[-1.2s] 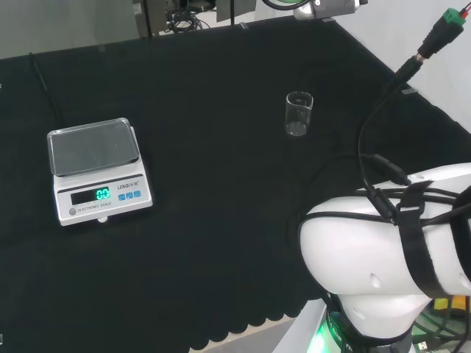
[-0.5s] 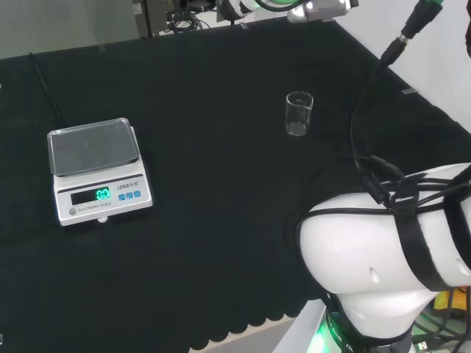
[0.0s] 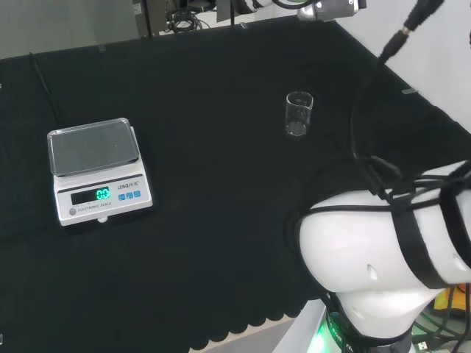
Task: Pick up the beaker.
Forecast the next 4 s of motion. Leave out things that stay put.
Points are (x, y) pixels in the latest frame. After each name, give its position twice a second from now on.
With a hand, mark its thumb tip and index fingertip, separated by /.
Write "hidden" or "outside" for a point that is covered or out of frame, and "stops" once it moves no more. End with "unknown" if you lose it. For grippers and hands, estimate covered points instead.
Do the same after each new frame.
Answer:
five-fingered robot hand: (238, 8)/(296, 1) (250, 34)/(308, 22) (269, 67)/(319, 51) (278, 72)/(328, 62) (274, 101)/(321, 93) (272, 101)/(319, 94) (277, 109)/(318, 102) (285, 117)/(316, 106) (288, 116)/(315, 105)

